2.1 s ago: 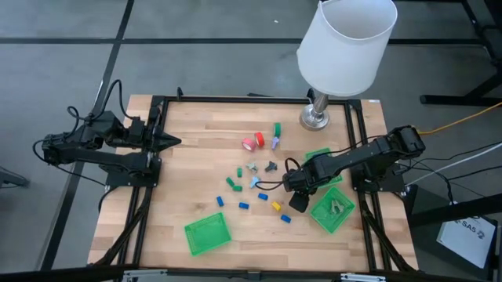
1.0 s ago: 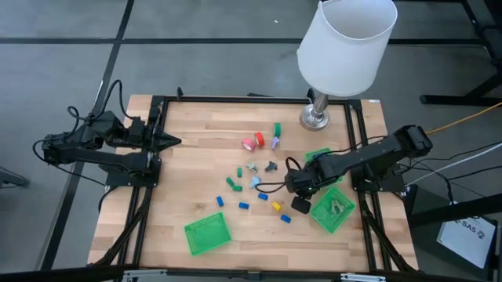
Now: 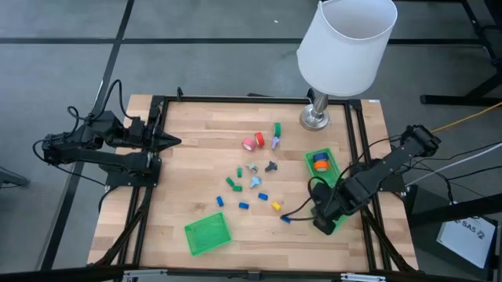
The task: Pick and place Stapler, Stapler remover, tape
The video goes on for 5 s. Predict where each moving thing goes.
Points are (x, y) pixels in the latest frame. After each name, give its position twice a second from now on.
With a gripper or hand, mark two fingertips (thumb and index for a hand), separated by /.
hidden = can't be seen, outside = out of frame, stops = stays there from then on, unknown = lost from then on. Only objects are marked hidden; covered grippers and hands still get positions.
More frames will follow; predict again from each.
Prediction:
robot's right gripper: (330, 212)/(330, 212) (332, 214)/(332, 214) (336, 213)/(337, 211) (335, 213)/(336, 212) (333, 216)/(338, 211) (329, 219)/(335, 214) (314, 225)/(321, 220) (282, 193)/(287, 187) (259, 185)/(261, 177) (263, 176)/(266, 168) (267, 176)/(273, 172)

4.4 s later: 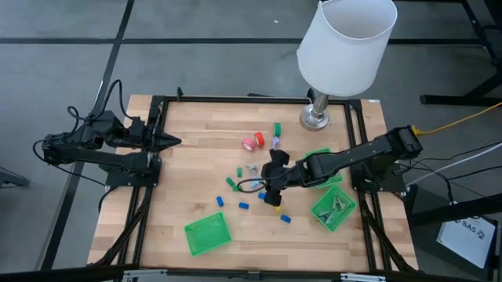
black staple remover: hidden hidden hidden (271, 165) (271, 164) (274, 175) hidden hidden hidden hidden hidden
robot's right gripper: (260, 181)/(262, 173) (266, 176)/(272, 172) (270, 169)/(275, 166) (273, 166)/(274, 165) (271, 170)/(271, 170) (277, 183)/(277, 183) (317, 193)/(317, 193) (333, 201)/(333, 201) (334, 205)/(335, 205) (341, 209)/(342, 208) (340, 209)/(346, 204)

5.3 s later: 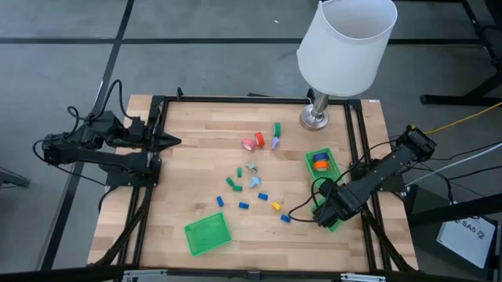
robot's right gripper: (339, 206)/(345, 201) (325, 200)/(330, 195) (301, 176)/(306, 172) (289, 149)/(295, 146) (286, 129)/(292, 128) (286, 123)/(292, 121) (274, 123)/(280, 122) (272, 127)/(277, 127) (275, 126)/(281, 125) (275, 124)/(280, 124) (273, 126)/(287, 126)

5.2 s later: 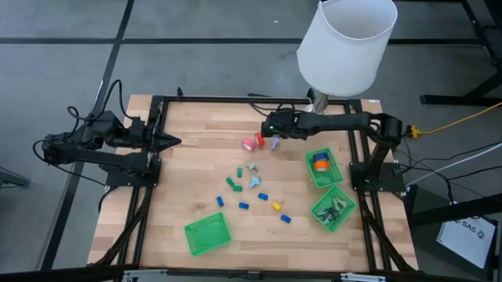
robot's right gripper: (270, 129)/(286, 130) (271, 129)/(286, 130) (274, 128)/(281, 129) (278, 128)/(283, 129) (280, 127)/(286, 127) (282, 136)/(288, 137) (286, 154)/(292, 156) (288, 171)/(294, 175) (304, 177)/(309, 182) (322, 177)/(326, 182) (329, 171)/(332, 177)

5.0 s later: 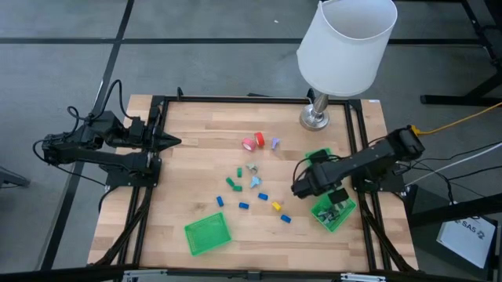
pink tape roll: (249, 144) (249, 144) (249, 144) (249, 144) (249, 144) (249, 144) (249, 144) (249, 144) (248, 144) (242, 148) (239, 153)
hand on the right: outside outside outside outside outside (4, 202)/(9, 208) (61, 144)/(67, 151) (128, 80)/(133, 87) (186, 47)/(188, 55) (246, 31)/(246, 40) outside
robot's right gripper: (329, 171)/(332, 177) (326, 168)/(328, 176) (326, 160)/(331, 172) (311, 151)/(324, 163) (291, 149)/(308, 153) (275, 140)/(292, 142) (262, 134)/(278, 131) (253, 136)/(267, 131) (252, 140)/(266, 134) stops

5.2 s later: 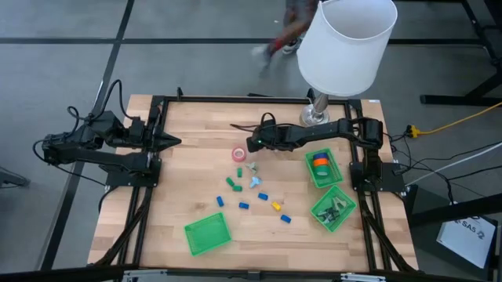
red tape roll: hidden hidden (265, 141) (267, 146) hidden hidden hidden hidden hidden hidden (324, 162)
robot's right gripper: (258, 140)/(266, 138) (260, 141)/(265, 142) (266, 140)/(271, 141) (265, 148)/(271, 148) (275, 163)/(281, 164) (285, 173)/(291, 176) (303, 175)/(308, 178) (320, 173)/(325, 177) (327, 172)/(333, 173) (326, 174)/(332, 172) (325, 177)/(330, 173)

